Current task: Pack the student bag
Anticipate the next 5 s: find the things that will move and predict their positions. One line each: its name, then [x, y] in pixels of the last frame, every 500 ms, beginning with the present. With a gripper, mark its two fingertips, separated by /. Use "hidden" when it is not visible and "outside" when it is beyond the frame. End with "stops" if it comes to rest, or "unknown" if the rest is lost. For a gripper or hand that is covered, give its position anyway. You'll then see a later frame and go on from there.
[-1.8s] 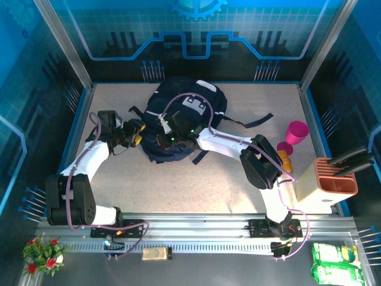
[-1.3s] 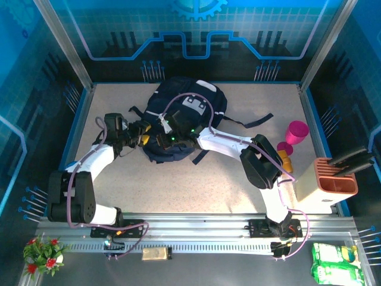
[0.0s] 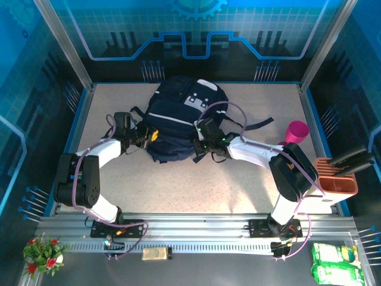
robot's right gripper: [198, 144]/[198, 144] [212, 123]/[212, 123] [215, 118]/[221, 118] [201, 115]/[212, 116] [190, 119]/[202, 120] [189, 135]/[199, 134] [196, 133]/[202, 132] [195, 134]/[199, 133] [196, 133]/[199, 133] [195, 129]/[197, 130] [196, 129]/[196, 129]

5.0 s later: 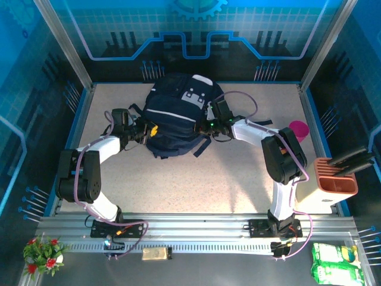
navy blue backpack: [182, 114] [183, 114] [183, 115] [183, 115] [183, 115] [183, 115] [184, 117] [186, 120] [187, 121] [189, 121] [193, 122]
robot's left gripper: [157, 128]/[157, 128] [157, 128]/[158, 128] [155, 136]/[161, 128] [178, 135]/[189, 133] [184, 138]/[192, 138] [185, 138]/[188, 138] [191, 137]/[191, 137] [201, 138]/[202, 138] [200, 139]/[200, 139] [176, 140]/[177, 140] [186, 138]/[186, 138]
robot's right gripper: [196, 129]/[196, 129] [187, 142]/[187, 142] [206, 130]/[216, 132] [215, 128]/[226, 132] [218, 128]/[228, 133] [217, 128]/[227, 133] [212, 126]/[218, 131] [207, 125]/[210, 131] [205, 126]/[205, 127] [211, 125]/[211, 126] [221, 118]/[228, 125]

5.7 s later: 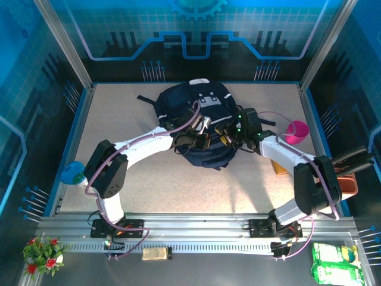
tan leather wallet: [280, 161] [280, 161] [280, 161] [280, 161] [280, 161] [280, 161] [280, 161] [279, 161] [270, 157] [262, 148] [241, 131]
robot's left gripper: [207, 144]/[207, 144] [205, 144]/[205, 144] [188, 145]/[188, 145] [183, 139]/[183, 139] [161, 125]/[175, 127] [137, 121]/[159, 120] [136, 118]/[157, 116] [136, 118]/[157, 116] [137, 118]/[157, 116] [138, 118]/[159, 117] [153, 122]/[171, 120]
robot's right gripper: [217, 130]/[221, 138] [218, 133]/[219, 134] [221, 132]/[222, 133] [221, 131]/[223, 132] [223, 125]/[237, 132] [249, 138]/[271, 143] [264, 160]/[276, 157] [272, 164]/[279, 161] [274, 164]/[276, 163] [258, 147]/[259, 147] [241, 129]/[242, 129]

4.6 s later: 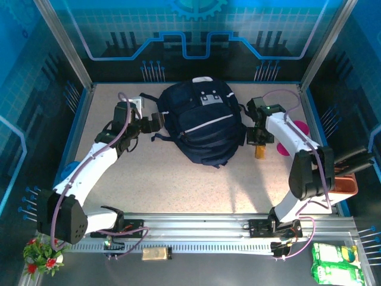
tan leather wallet: [260, 145] [238, 130] [218, 125] [218, 127] [221, 126] [240, 118] [252, 118] [253, 119] [250, 121] [242, 123] [248, 126]
robot's left gripper: [139, 119]/[160, 117] [156, 122]/[173, 120] [194, 125]/[205, 125] [208, 133]/[214, 132] [206, 134]/[212, 134] [199, 130]/[209, 136] [206, 132]/[213, 141] [206, 130]/[210, 134] [207, 123]/[209, 124] [214, 114]/[218, 117] [206, 129]/[214, 138]
robot's right gripper: [258, 145]/[258, 145] [238, 128]/[238, 128] [219, 124]/[220, 124] [215, 125]/[221, 128] [218, 128]/[221, 129] [239, 120]/[241, 121] [254, 119]/[256, 120] [254, 120]/[256, 121] [253, 122]/[255, 124] [243, 124]/[244, 126] [250, 127]/[251, 129]

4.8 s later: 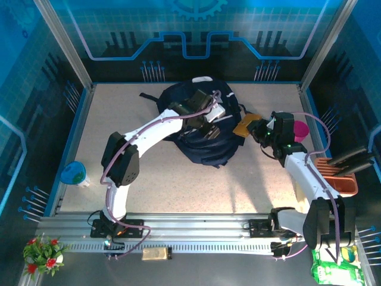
tan leather wallet: [247, 125] [249, 127] [249, 127] [233, 127] [220, 124] [219, 123] [215, 120] hidden hidden hidden hidden
robot's left gripper: [208, 125]/[215, 133] [206, 126]/[213, 135] [209, 121]/[210, 121] [215, 119]/[216, 119] [217, 114]/[217, 114] [216, 114]/[217, 114] [215, 112]/[216, 112] [208, 111]/[214, 112] [175, 122]/[185, 118] [183, 123]/[188, 120] [183, 122]/[184, 122]
robot's right gripper: [248, 126]/[249, 128] [250, 127]/[251, 129] [250, 127]/[251, 129] [234, 127]/[235, 129] [220, 119]/[224, 126] [225, 125]/[230, 131] [215, 123]/[216, 125] [228, 124]/[233, 130] [236, 129]/[247, 139] [225, 129]/[236, 138] [219, 132]/[226, 138]

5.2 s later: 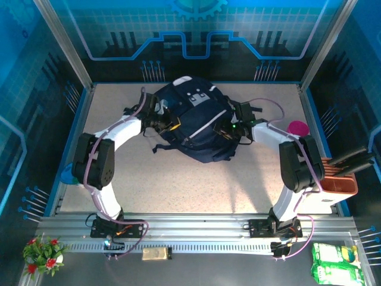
navy blue backpack: [195, 120] [187, 120] [188, 120] [189, 119] [189, 119] [189, 119] [189, 119] [190, 119] [189, 119] [187, 118] [185, 118]
robot's right gripper: [216, 130]/[223, 134] [214, 123]/[225, 127] [191, 147]/[206, 147] [191, 146]/[199, 147] [191, 143]/[197, 144] [200, 145]/[202, 145] [207, 144]/[212, 143] [206, 143]/[209, 142] [209, 141]/[213, 140] [210, 139]/[214, 138] [209, 137]/[209, 136]

